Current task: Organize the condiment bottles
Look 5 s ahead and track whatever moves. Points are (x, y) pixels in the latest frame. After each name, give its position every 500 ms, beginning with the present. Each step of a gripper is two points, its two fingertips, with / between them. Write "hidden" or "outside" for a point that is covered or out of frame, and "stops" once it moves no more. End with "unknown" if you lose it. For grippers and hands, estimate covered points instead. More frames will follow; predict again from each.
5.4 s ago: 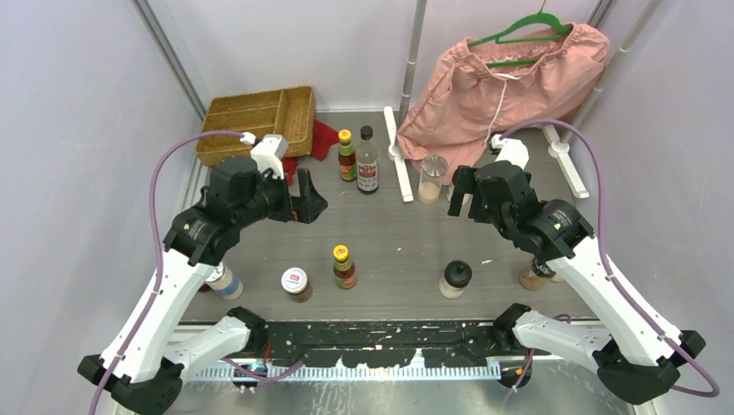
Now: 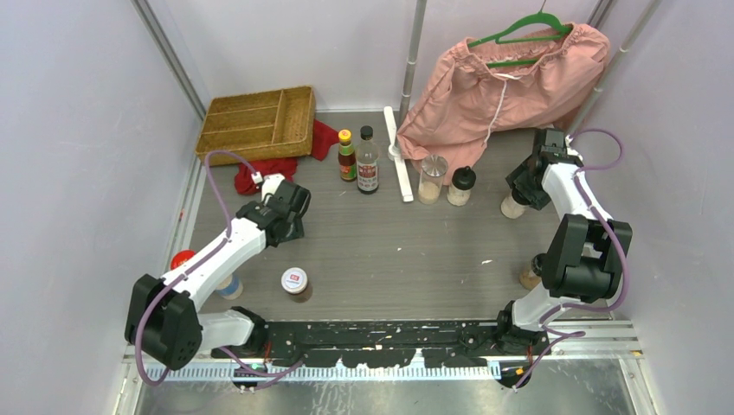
wicker divided tray: (257, 124) (257, 124) (257, 124) (257, 124) (257, 124) (257, 124) (257, 124) (257, 124) (257, 125) (266, 127) (289, 130)
robot's left gripper: (267, 237)/(291, 232) (267, 237)/(294, 231) (260, 183)/(299, 176) (267, 106)/(299, 100) (255, 138)/(281, 129) (264, 157)/(287, 152) (259, 130)/(285, 124) (271, 144)/(291, 140) (276, 145)/(285, 143) (279, 146)/(279, 146) (263, 119)/(264, 119)
robot's right gripper: (514, 188)/(531, 204) (510, 184)/(534, 206) (517, 176)/(543, 201) (511, 160)/(541, 185) (502, 171)/(534, 193) (498, 181)/(531, 202) (495, 189)/(528, 209) (496, 189)/(528, 209) (494, 193)/(527, 212) stops

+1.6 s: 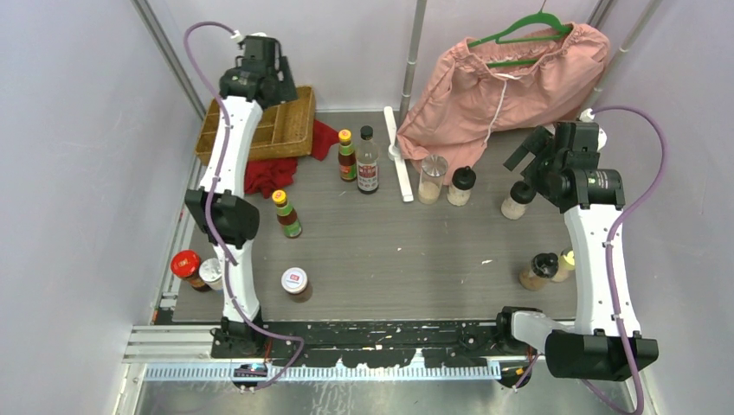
wicker divided tray: (257, 124) (257, 124) (257, 124) (257, 124) (257, 124) (257, 125) (270, 128) (293, 130) (316, 133) (369, 163) (423, 213)
robot's left gripper: (256, 105)/(287, 97) (260, 146)/(285, 138) (263, 156)/(286, 150) (262, 127)/(286, 121) (274, 143)/(288, 140) (278, 145)/(284, 144) (277, 145)/(278, 145) (257, 107)/(258, 107) (276, 117)/(277, 117) (357, 212)/(358, 212) (420, 258)/(421, 258)
robot's right gripper: (510, 164)/(541, 188) (501, 173)/(533, 195) (498, 183)/(531, 204) (496, 189)/(528, 209) (496, 189)/(528, 209) (494, 193)/(526, 213) (492, 196)/(525, 215) (492, 198)/(524, 217) (505, 188)/(539, 208) (524, 174)/(561, 197) (551, 164)/(592, 190)

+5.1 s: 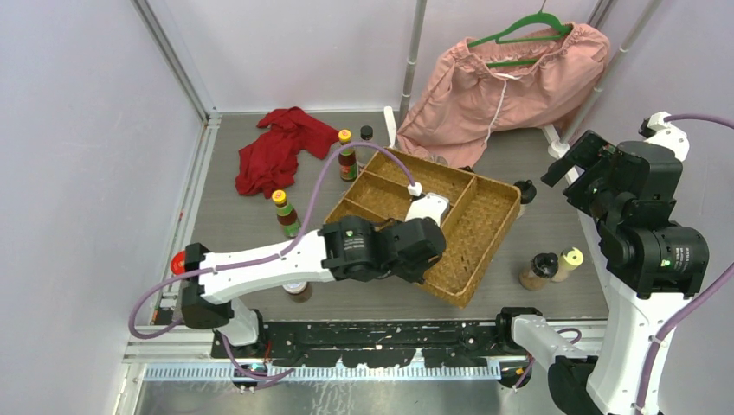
wicker divided tray: (423, 225) (411, 239) (404, 247) (408, 244) (405, 244) (399, 245) stops
robot's left gripper: (423, 263)/(424, 264) (432, 272)/(433, 273) (417, 279)/(418, 279) (438, 274)/(439, 275) (426, 274)/(427, 274) (425, 276)/(436, 276) (422, 267)/(453, 277) (372, 204)/(411, 211) (296, 170)/(335, 165) (288, 199)/(322, 191) (293, 203)/(326, 195)
robot's right gripper: (553, 164)/(595, 190) (549, 170)/(591, 195) (536, 186)/(578, 208) (532, 192)/(574, 213) (529, 195)/(571, 215) (527, 195)/(568, 216) (522, 198)/(563, 217) (499, 200)/(536, 216) (424, 175)/(460, 172) (388, 173)/(420, 166) (360, 148)/(390, 140)

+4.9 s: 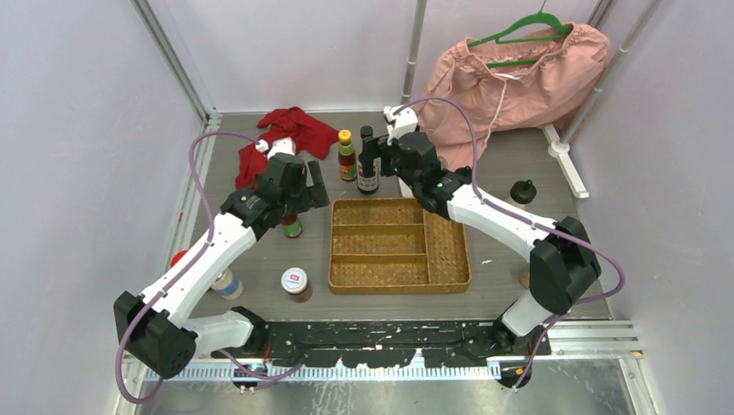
clear bottle with red label: (367, 162) (367, 162) (367, 162) (367, 162) (366, 161) (370, 153) (378, 145) (393, 145) (403, 180) (403, 188) (404, 191)
robot's left gripper: (291, 202)/(325, 194) (293, 204)/(326, 197) (291, 204)/(324, 197) (291, 206)/(325, 201) (291, 210)/(324, 205) (289, 210)/(322, 205) (288, 213)/(321, 208) (287, 216)/(319, 210) stops
robot's right gripper: (362, 155)/(392, 146) (355, 151)/(383, 143) (353, 139)/(377, 132) (359, 137)/(371, 134) (359, 136)/(372, 133) (358, 127)/(370, 123) (365, 122)/(377, 117) (382, 110)/(397, 105) (393, 152)/(407, 147) (393, 161)/(407, 156) (397, 169)/(410, 166)

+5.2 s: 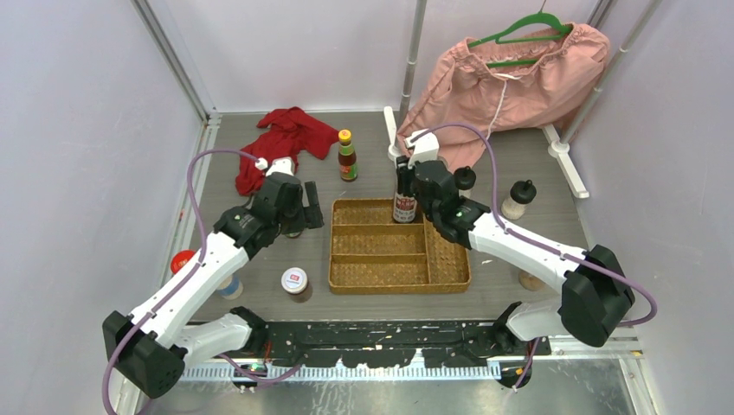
robot's left gripper: (289, 220)/(320, 215) (290, 222)/(322, 217) (291, 221)/(323, 216) (322, 167)/(352, 169) (332, 149)/(361, 154) (337, 144)/(359, 147) (330, 146)/(345, 148) (338, 145)/(351, 147) stops
robot's right gripper: (398, 169)/(411, 165) (399, 171)/(412, 168) (387, 167)/(422, 160) (430, 156)/(469, 151) (444, 170)/(485, 165) (439, 175)/(479, 170) (434, 179)/(473, 173) (430, 182)/(468, 176) (428, 186)/(465, 180) (423, 191)/(459, 183) (421, 191)/(457, 184)

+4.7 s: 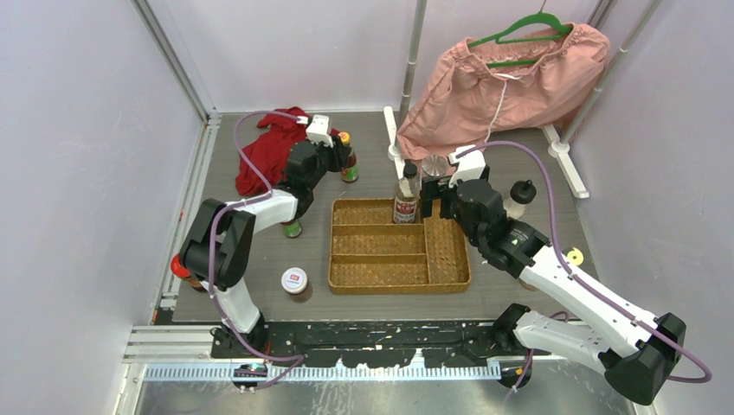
yellow-capped sauce bottle: (347, 158) (347, 158) (346, 158) (346, 158) (347, 159) (348, 159) (348, 150) (355, 150) (361, 180) (367, 195) (373, 196)
robot's left gripper: (339, 145)/(349, 147) (338, 133)/(347, 135) (334, 138)/(353, 143) (342, 141)/(360, 145) (344, 135)/(355, 138) (343, 136)/(353, 138) (344, 129)/(354, 132) (351, 117)/(361, 122) (369, 154)/(379, 161) (369, 166)/(379, 172) (373, 168)/(383, 174)
robot's right gripper: (421, 191)/(458, 184) (421, 191)/(457, 184) (419, 193)/(455, 186) (417, 196)/(453, 187) (416, 197)/(451, 189) (415, 197)/(450, 189) (416, 196)/(452, 188) (421, 193)/(457, 187) (430, 194)/(467, 190) (435, 200)/(471, 195) (435, 202)/(471, 197)

